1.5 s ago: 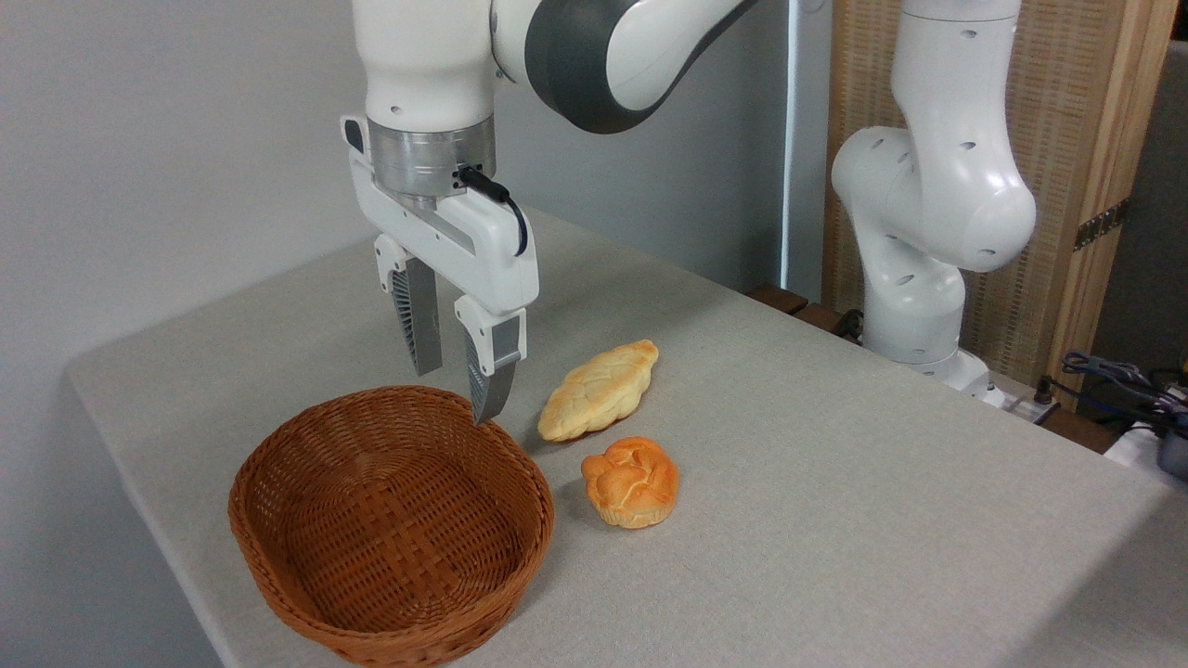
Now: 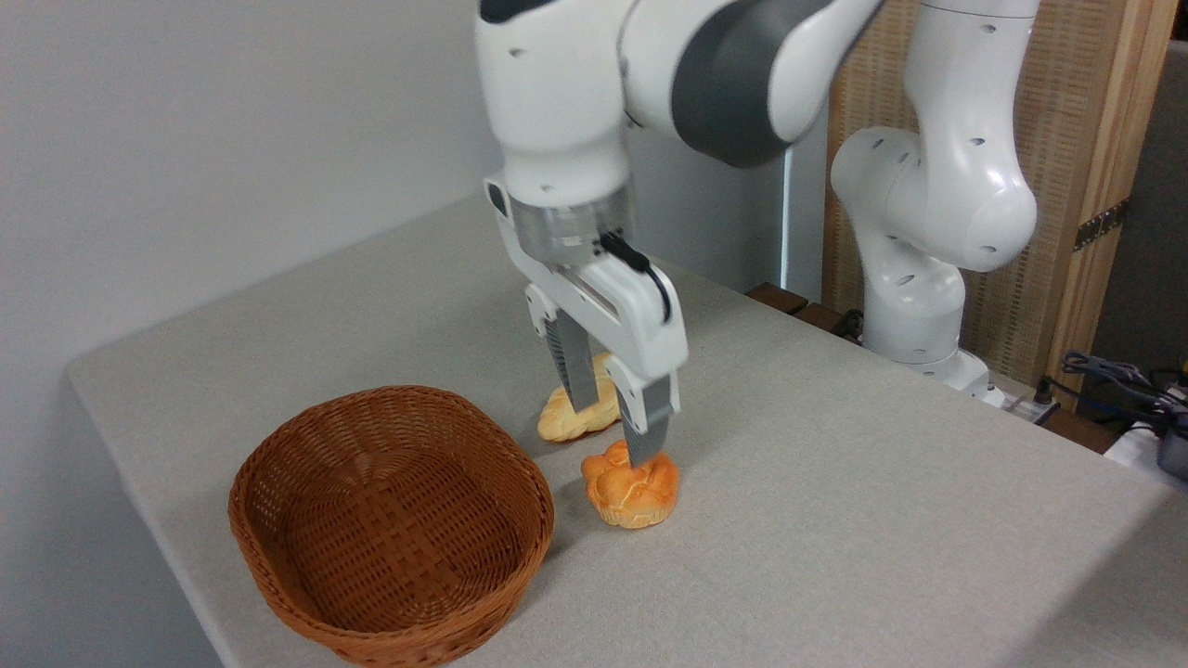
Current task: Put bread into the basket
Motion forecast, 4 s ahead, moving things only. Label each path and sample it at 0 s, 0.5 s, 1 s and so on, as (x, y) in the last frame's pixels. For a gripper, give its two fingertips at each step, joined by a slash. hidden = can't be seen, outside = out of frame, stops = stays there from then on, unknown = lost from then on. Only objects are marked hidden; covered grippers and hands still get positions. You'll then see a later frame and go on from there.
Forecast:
round orange bread roll: (631, 482) (627, 481) (618, 468) (622, 475) (607, 450) (566, 450) (507, 466) (447, 482) (442, 547)
robot gripper: (583, 408)/(640, 464) (614, 451)/(661, 507) (603, 456)/(644, 512) (607, 462)/(642, 505) (592, 434)/(622, 474) (551, 425)/(579, 468) (492, 428)/(520, 477) (433, 430)/(460, 486) (429, 414)/(473, 473)

